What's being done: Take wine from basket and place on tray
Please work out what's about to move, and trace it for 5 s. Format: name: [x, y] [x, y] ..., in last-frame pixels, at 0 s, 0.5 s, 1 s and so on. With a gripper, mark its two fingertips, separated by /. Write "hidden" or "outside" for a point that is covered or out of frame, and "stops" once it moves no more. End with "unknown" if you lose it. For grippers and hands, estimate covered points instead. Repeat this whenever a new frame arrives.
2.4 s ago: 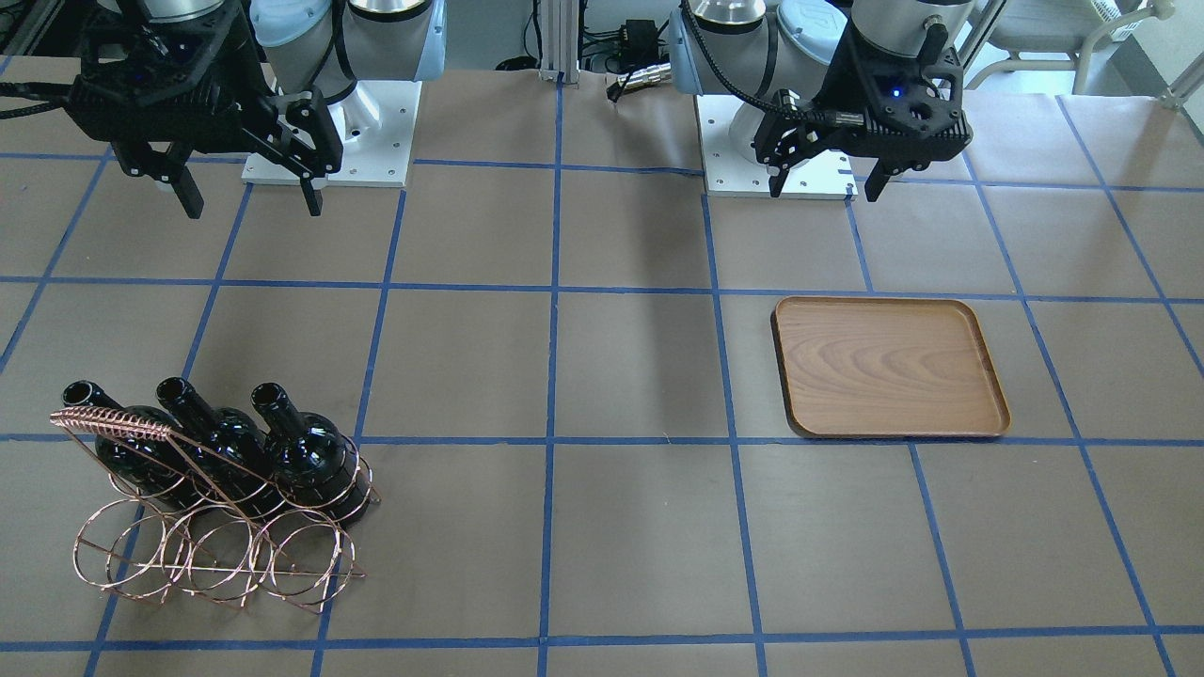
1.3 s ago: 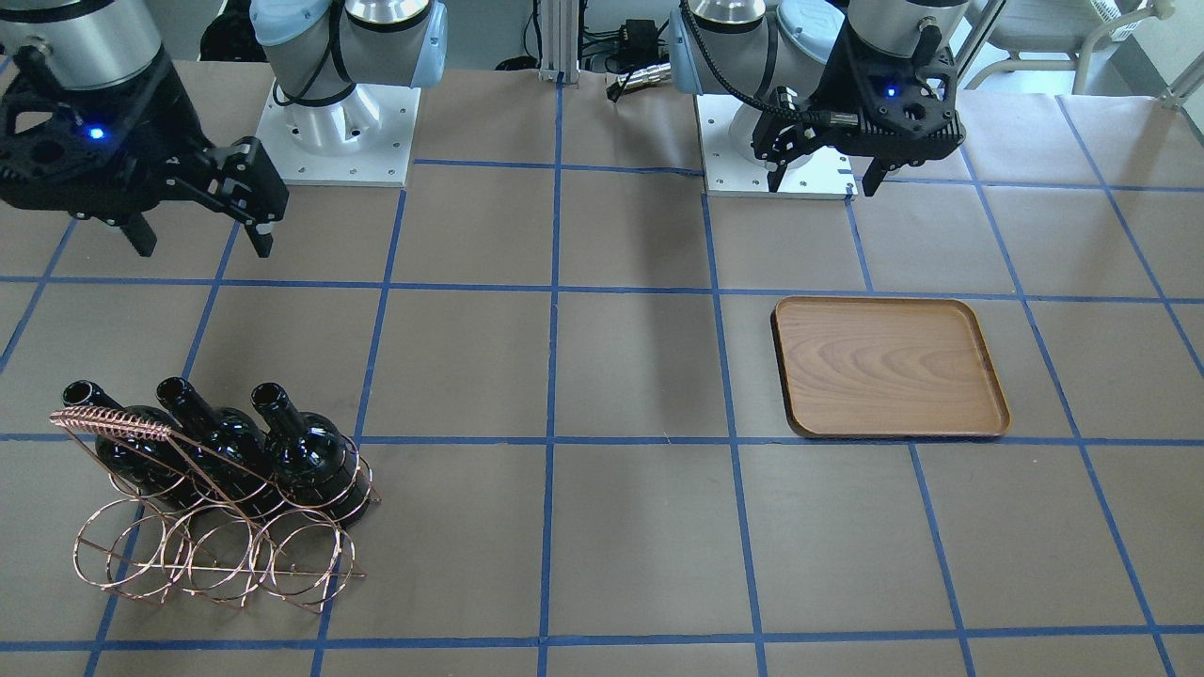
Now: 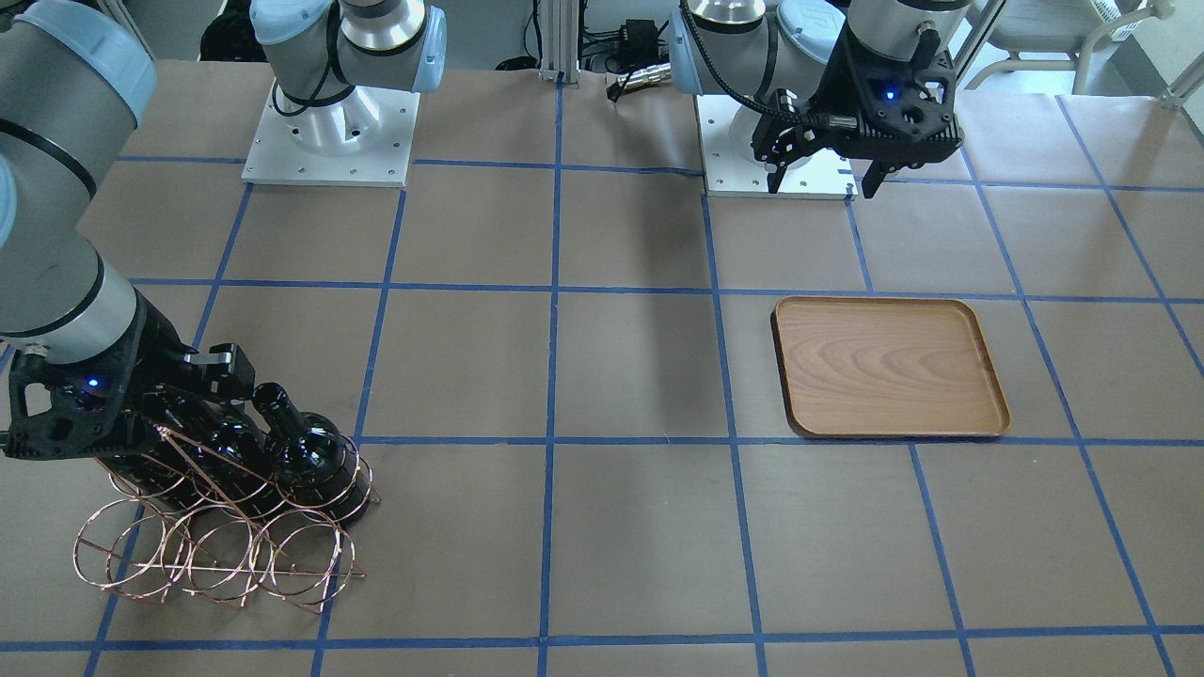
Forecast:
dark wine bottle: [224, 449] [224, 449] [254, 398] [288, 340] [322, 282] [476, 286] [618, 308] [667, 324] [695, 339] [707, 346] [707, 346]
robot's left gripper: [861, 193]/[774, 190] [863, 190]/[775, 188] [867, 192]/[779, 190] [869, 194]/[781, 192] [893, 197]/[805, 197] [945, 203]/[856, 200] [993, 205]/[904, 201] [995, 207]/[908, 202] [993, 207]/[906, 202] [989, 213]/[903, 208] [927, 213]/[840, 206]
robot's right gripper: [241, 405]/[167, 410] [221, 409]/[178, 412] [205, 404]/[171, 405] [152, 299]/[112, 299] [274, 206]/[239, 203] [483, 230]/[454, 225] [642, 252]/[615, 244] [699, 269]/[672, 262] [724, 280]/[697, 272] [722, 285]/[643, 268] [567, 251]/[475, 245]

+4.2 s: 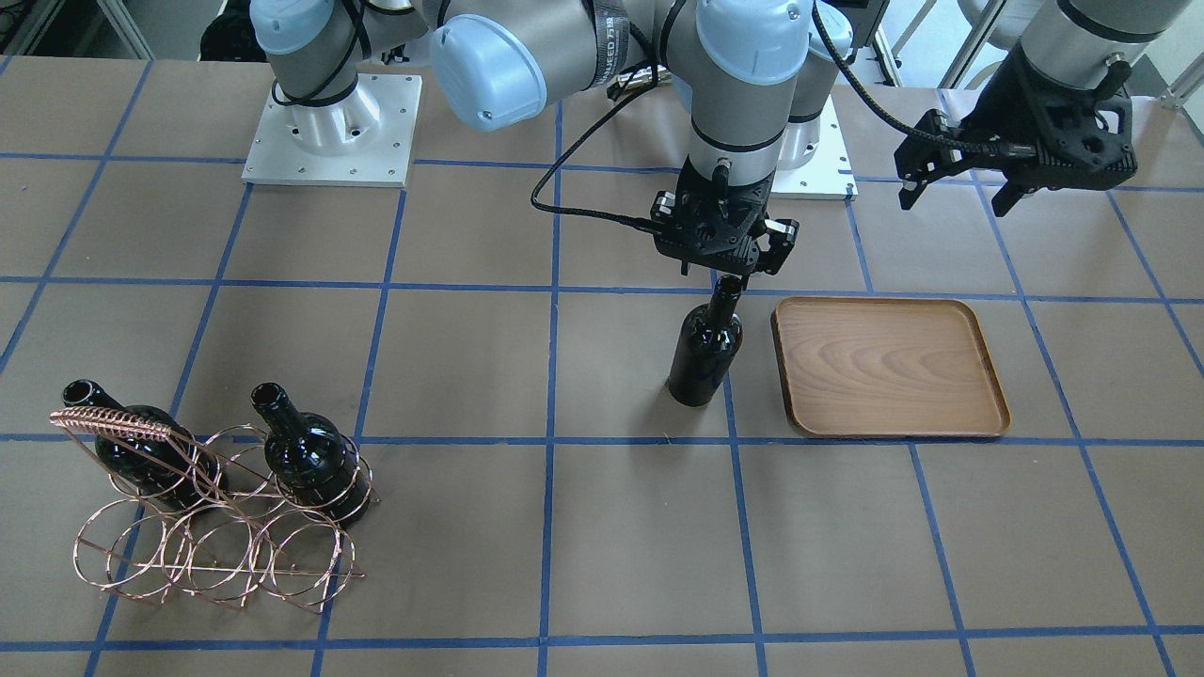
robot's left gripper: [993, 209]/[906, 204] [976, 214]/[889, 208] [879, 208]/[792, 200] [799, 225]/[715, 212] [774, 264]/[695, 249] [762, 293]/[691, 279] [754, 299]/[692, 287] [741, 298]/[701, 290] [725, 297]/[716, 295] [732, 295]/[719, 293] [763, 297]/[694, 283]
robot's right gripper: [734, 282]/[686, 269] [667, 285]/[579, 271] [488, 217]/[391, 216] [406, 150]/[305, 152] [362, 171]/[257, 173] [346, 176]/[240, 177] stops

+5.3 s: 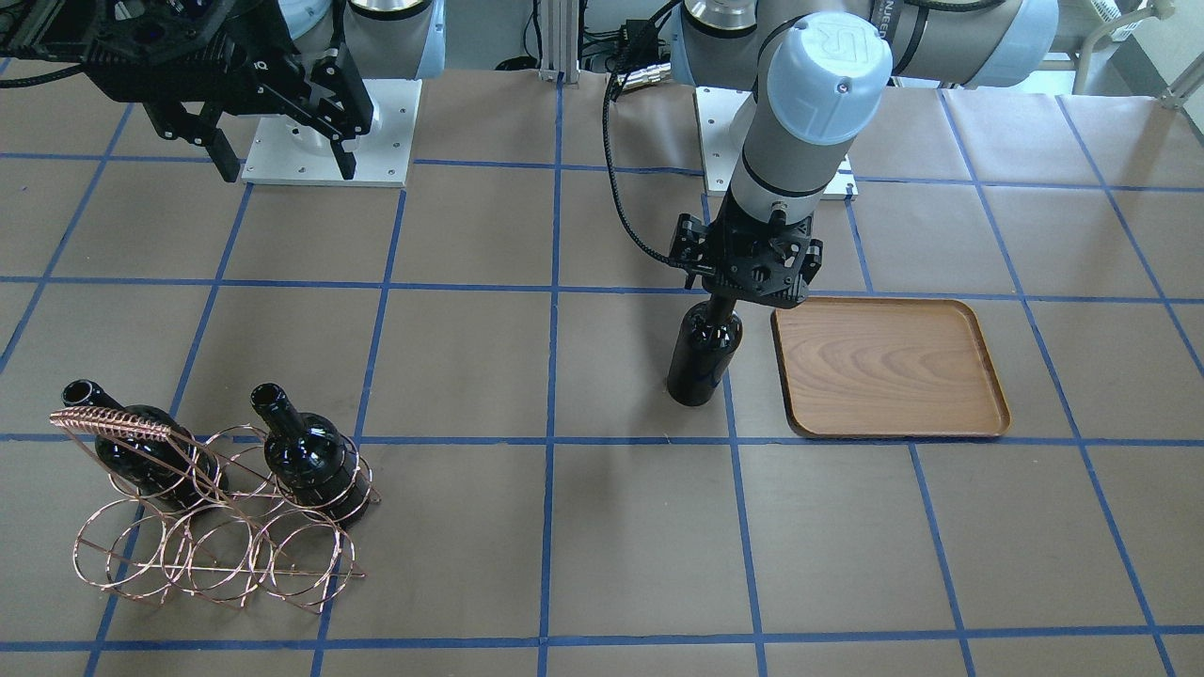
dark wine bottle: [705, 346] [705, 346] [704, 346] [709, 345] [725, 344] [819, 341] [905, 337] [911, 326] stops
robot's left gripper: [763, 298]/[690, 284] [750, 302]/[698, 292] [743, 303]/[701, 295] [733, 303]/[707, 298] [758, 299]/[731, 294] [863, 299]/[835, 295] [951, 289]/[922, 285] [962, 274]/[935, 271] [962, 274]/[935, 271] [972, 268]/[927, 262] [1004, 211]/[922, 210]

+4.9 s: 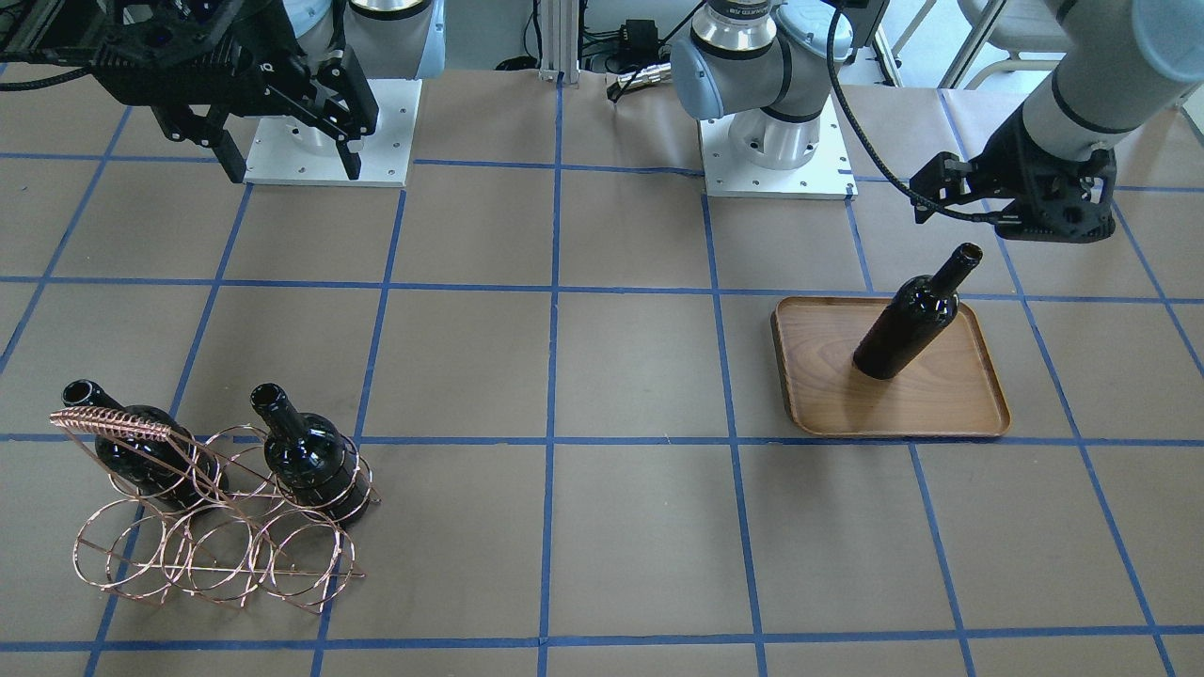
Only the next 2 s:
robot's left gripper: [1001, 220]/[922, 217] [980, 194]/[894, 197] [899, 189]/[810, 188] [861, 189]/[773, 189] [858, 189]/[769, 189]

